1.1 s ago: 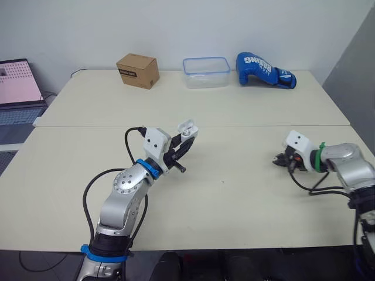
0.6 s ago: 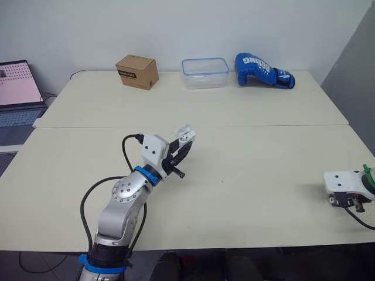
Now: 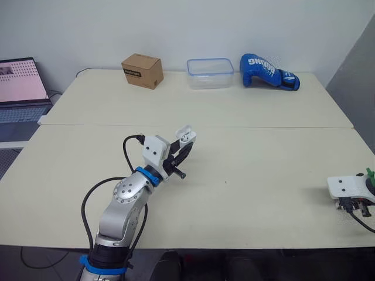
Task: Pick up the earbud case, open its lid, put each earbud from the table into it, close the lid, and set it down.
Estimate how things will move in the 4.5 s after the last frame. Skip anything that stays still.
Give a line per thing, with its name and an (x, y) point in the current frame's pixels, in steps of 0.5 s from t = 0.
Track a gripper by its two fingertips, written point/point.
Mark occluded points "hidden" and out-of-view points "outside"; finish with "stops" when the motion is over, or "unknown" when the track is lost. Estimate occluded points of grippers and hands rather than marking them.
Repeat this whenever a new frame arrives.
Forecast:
white earbud case: (186, 136) (196, 132) (202, 125) (204, 125) (207, 125) (207, 125) (216, 140) (219, 155) (208, 165) (199, 168)
white earbud: hidden (238, 134) (217, 111) (217, 115) (216, 119) (212, 124) (220, 139) hidden hidden hidden
white earbud: (185, 139) (194, 136) (199, 128) (202, 127) (206, 127) (205, 128) (213, 141) hidden hidden hidden
left gripper: (185, 138)/(193, 142) (195, 135)/(202, 140) (200, 128)/(208, 132) (204, 128)/(211, 133) (207, 128)/(214, 133) (206, 129)/(214, 133) (214, 142)/(221, 149) (217, 154)/(223, 163) (206, 164)/(212, 168) (164, 165)/(178, 172)
right gripper: (339, 201)/(338, 205) (236, 132)/(234, 138) (214, 109)/(212, 114) (214, 113)/(212, 118) (214, 117)/(212, 122) (218, 117)/(210, 127) (231, 126)/(229, 130) (216, 141)/(216, 144) (237, 156)/(233, 169) (245, 152)/(237, 173)

